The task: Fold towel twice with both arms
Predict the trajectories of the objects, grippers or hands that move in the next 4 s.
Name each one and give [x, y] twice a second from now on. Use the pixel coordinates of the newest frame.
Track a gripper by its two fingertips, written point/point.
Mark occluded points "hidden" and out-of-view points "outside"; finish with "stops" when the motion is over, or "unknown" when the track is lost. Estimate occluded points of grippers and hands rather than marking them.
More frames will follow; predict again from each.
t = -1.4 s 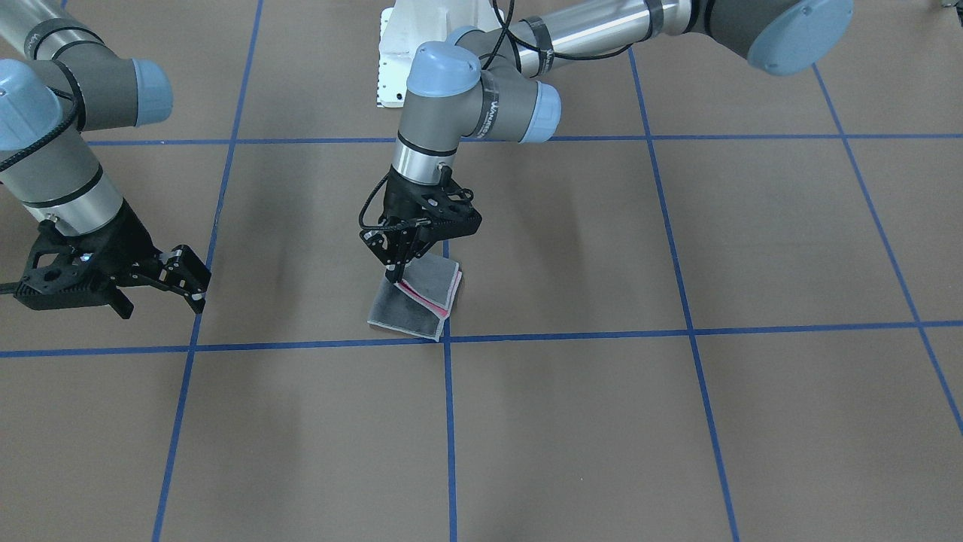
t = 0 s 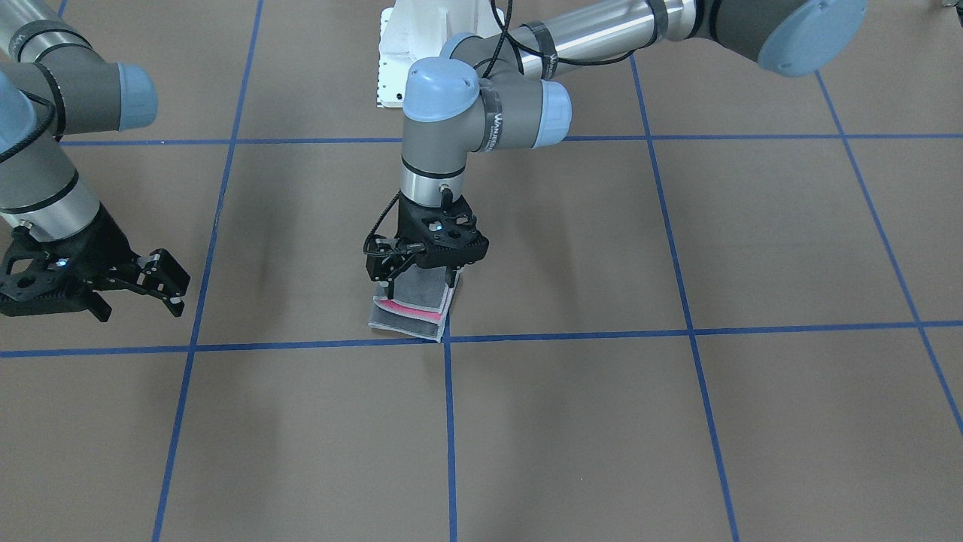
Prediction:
robot's left gripper: [442, 289]/[386, 300] [584, 265]/[524, 264] [775, 247]/[709, 239] outside/[900, 204] outside outside outside stops
robot's right gripper: [182, 311]/[115, 316] [39, 305]/outside outside outside outside outside outside stops

